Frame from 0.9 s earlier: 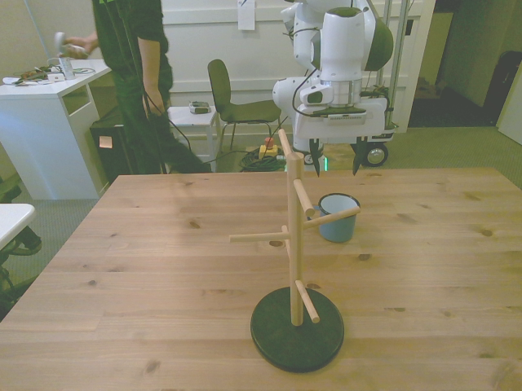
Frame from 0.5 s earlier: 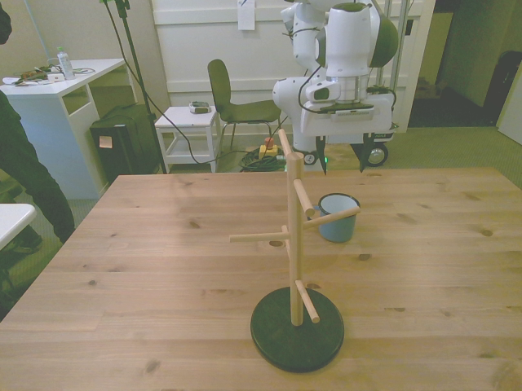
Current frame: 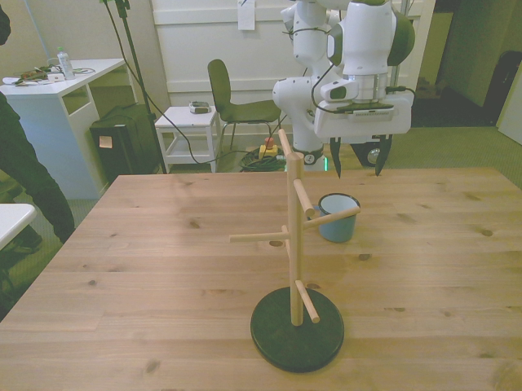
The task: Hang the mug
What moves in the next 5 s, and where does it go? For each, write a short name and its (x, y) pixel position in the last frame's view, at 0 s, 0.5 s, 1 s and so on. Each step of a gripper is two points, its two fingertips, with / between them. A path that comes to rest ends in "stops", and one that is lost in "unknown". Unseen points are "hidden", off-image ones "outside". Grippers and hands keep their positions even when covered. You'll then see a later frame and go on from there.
blue enamel mug: (337, 218) (337, 218) (337, 218) (337, 218) (337, 218) (342, 219) (347, 221) (346, 220) (331, 177) (316, 134) (299, 103)
robot gripper: (339, 178)/(378, 177) (342, 189)/(383, 188) (343, 207)/(385, 207) (344, 226)/(388, 226) (346, 235)/(386, 235) (353, 235)/(377, 237) (359, 236)/(367, 237) (359, 235)/(362, 236) (344, 195)/(347, 196) (329, 155)/(333, 156) (316, 126)/(319, 127)

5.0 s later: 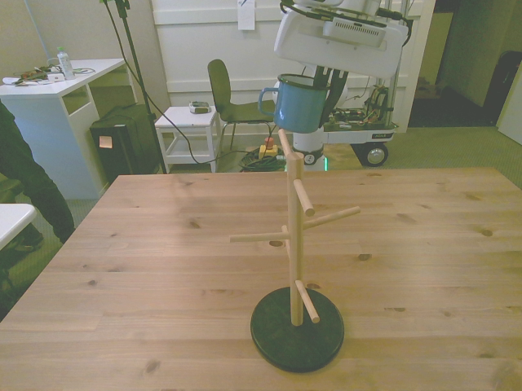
blue enamel mug: (299, 103) (297, 99) (286, 102) (279, 99) (279, 107) (289, 112) (300, 116) (308, 121) (313, 129) (317, 139) (315, 152)
robot gripper: (316, 126)/(319, 127) (316, 124)/(321, 125) (305, 128)/(309, 129) (299, 126)/(303, 127) (300, 134)/(304, 135) (310, 138)/(314, 139) (320, 143)/(324, 143) (328, 148)/(332, 149) (333, 156)/(337, 157) (337, 166)/(341, 167) (338, 176)/(343, 177)

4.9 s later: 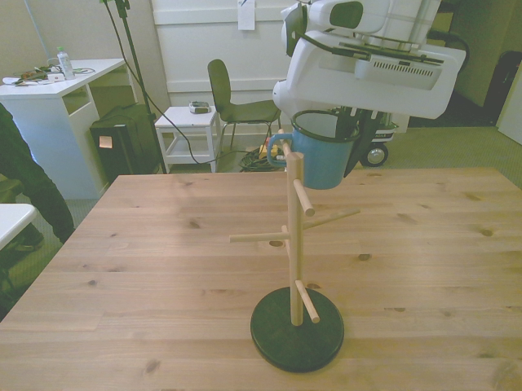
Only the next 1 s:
blue enamel mug: (320, 149) (298, 162) (276, 176)
robot gripper: (339, 177)/(343, 178) (331, 175)/(344, 177) (323, 173)/(344, 176)

